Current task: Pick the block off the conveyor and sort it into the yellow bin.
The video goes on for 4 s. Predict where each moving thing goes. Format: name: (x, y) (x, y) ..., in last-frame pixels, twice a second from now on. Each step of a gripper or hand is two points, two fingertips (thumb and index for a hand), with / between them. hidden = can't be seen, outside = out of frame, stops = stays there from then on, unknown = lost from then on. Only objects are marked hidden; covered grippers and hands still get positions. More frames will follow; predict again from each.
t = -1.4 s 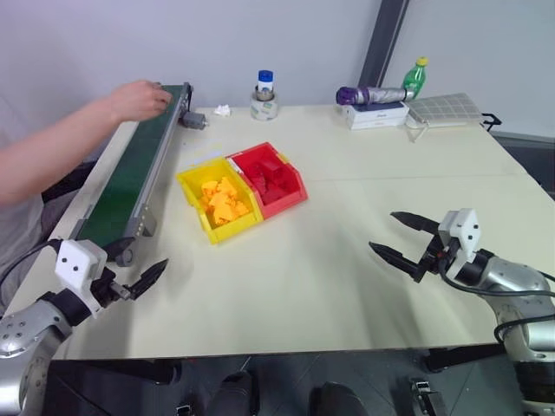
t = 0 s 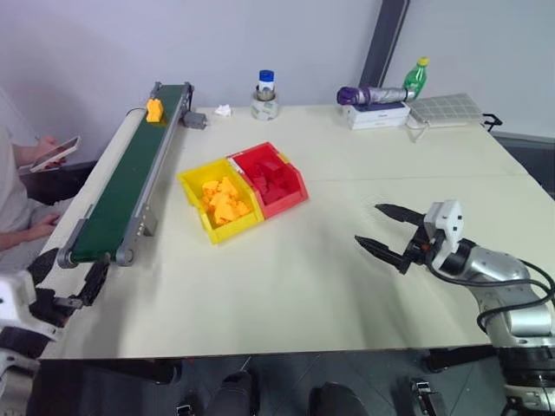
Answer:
yellow toy block: (154, 111) (148, 122) (143, 133) (137, 146) (126, 162) (117, 178) (125, 167) (198, 179) (213, 186)
left gripper: (58, 248)/(108, 257) (50, 254)/(99, 253) (52, 248)/(101, 247) (51, 198)/(99, 196) (85, 165)/(114, 168) (100, 172)/(133, 177) (114, 155)/(140, 156) (184, 146)/(211, 149) (188, 137)/(213, 142)
right gripper: (375, 205)/(355, 236) (369, 209)/(351, 240) (368, 210)/(351, 241) (368, 210)/(349, 240) (365, 212)/(346, 242) stops
hand on the left: (59, 214)/(57, 227) (58, 211)/(56, 225) (58, 211)/(55, 225) outside outside outside outside (49, 216)/(46, 230) (51, 213)/(48, 228)

